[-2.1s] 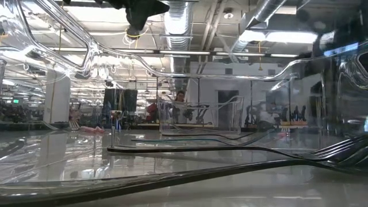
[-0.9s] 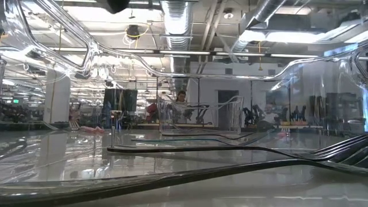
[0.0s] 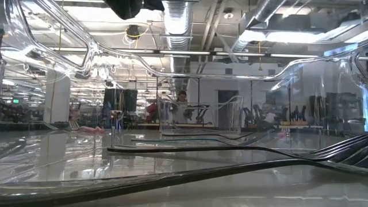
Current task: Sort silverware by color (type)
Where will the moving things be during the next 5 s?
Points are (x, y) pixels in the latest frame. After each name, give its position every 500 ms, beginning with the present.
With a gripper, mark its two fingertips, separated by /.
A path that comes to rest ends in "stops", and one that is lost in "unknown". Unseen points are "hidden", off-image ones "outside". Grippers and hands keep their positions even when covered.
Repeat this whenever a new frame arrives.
robot's right gripper: outside outside outside outside outside outside outside outside outside outside outside/(296, 0)

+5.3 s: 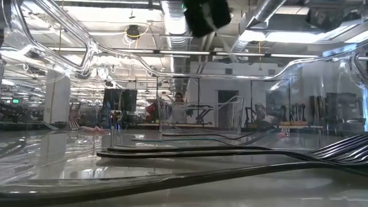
silver metal fork: (193, 179) (193, 179) (193, 179) (198, 186) (201, 190) stops
teal-handled fork: (204, 139) (204, 139) (204, 139) (205, 139) (215, 112) (217, 71) (198, 71) (219, 41) (231, 16) (226, 7) hidden
robot's left gripper: outside (217, 56)/(210, 45) (211, 121)/(206, 118) (203, 145)/(197, 145) (210, 129)/(210, 129) (223, 60)/(223, 60) (208, 72)/(208, 72) (239, 39)/(239, 39) (242, 14)/(242, 14) outside outside
robot's right gripper: outside/(300, 2) outside/(310, 7) outside/(316, 10) outside outside outside outside/(269, 5) (258, 11)/(261, 27) (243, 16)/(248, 27) (222, 16)/(227, 28) (222, 26)/(224, 29)

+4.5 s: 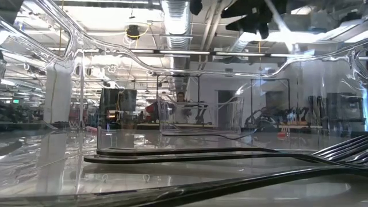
teal-handled fork: (225, 7) hidden hidden (230, 7) (227, 5) (225, 4) (228, 21) (223, 37) (210, 40) (197, 39) (191, 42)
robot's left gripper: outside outside outside (223, 1)/(223, 1) outside (224, 9)/(229, 2) (192, 34)/(195, 21) outside (215, 22)/(206, 31) (200, 39)/(190, 46) (194, 44)/(193, 44)
robot's right gripper: (221, 17)/(226, 28) (222, 27)/(223, 29) (223, 12)/(226, 23) (209, 7)/(215, 25) (200, 16)/(206, 27) (211, 23)/(211, 23) (232, 39)/(232, 39) (232, 60)/(232, 60) (212, 48)/(212, 48) (197, 37)/(197, 38) (194, 44)/(195, 44)

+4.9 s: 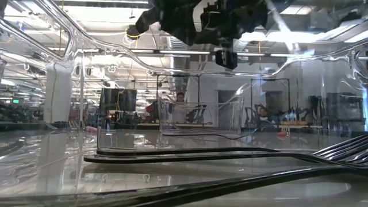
teal-handled fork: (191, 41) (190, 45) (180, 62) (197, 90) (200, 106) (198, 119) (197, 126) stops
robot's left gripper: (196, 42)/(193, 44) (192, 47)/(192, 47) (176, 67)/(176, 67) (198, 94)/(198, 94) (205, 104)/(205, 105) (200, 94)/(202, 96) (196, 48)/(200, 44) outside outside outside (152, 13)/outside
robot's right gripper: (195, 41)/(195, 42) (195, 44)/(196, 50) (216, 48)/(219, 61) (257, 10)/(260, 20) outside/(280, 11) outside/(281, 12) outside/(286, 9) outside/(273, 10) (223, 3)/(227, 16) (231, 58)/(238, 65) (278, 101)/(287, 102)

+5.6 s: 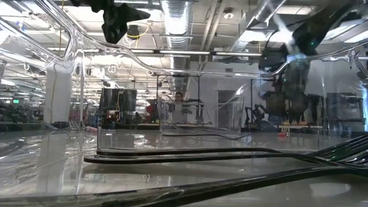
pink-handled fork: (283, 134) (289, 134) (294, 134) (299, 133) (299, 133) (299, 133) (300, 130) (302, 116) (289, 76) (242, 22) (198, 5)
robot's left gripper: (151, 12)/outside (145, 5)/outside (143, 3)/outside (141, 7)/outside (143, 12)/outside (145, 16)/outside (143, 14)/outside (140, 10)/outside (143, 12)/outside (149, 14)/outside (168, 15)/outside
robot's right gripper: (280, 123)/(290, 124) (283, 141)/(293, 141) (278, 125)/(280, 125) (269, 83)/(269, 84) (288, 120)/(290, 121) (291, 129)/(294, 127) (301, 140)/(301, 138) (302, 118)/(303, 118) (287, 82)/(289, 83) (239, 11)/(240, 14) outside/(198, 0)

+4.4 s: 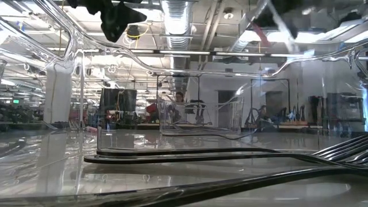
pink-handled fork: (256, 29) (204, 4) (189, 16) (179, 44) (167, 71) (130, 127) (127, 133) (127, 133) (127, 133) (126, 130) (127, 107)
robot's left gripper: (147, 15)/outside (164, 14)/outside (168, 17)/outside (166, 19)/(170, 1) (174, 25)/(182, 11) (160, 23)/(169, 12) (139, 66)/(138, 57) (127, 120)/(105, 116) (139, 122)/(125, 128) (128, 131)/(124, 134) (133, 100)/(133, 100)
robot's right gripper: (252, 27)/(253, 29) outside (189, 8)/(190, 12) (177, 38)/(178, 41) (168, 52)/(170, 54) (170, 53)/(170, 53) (172, 55)/(172, 56) (182, 63)/(183, 65) stops

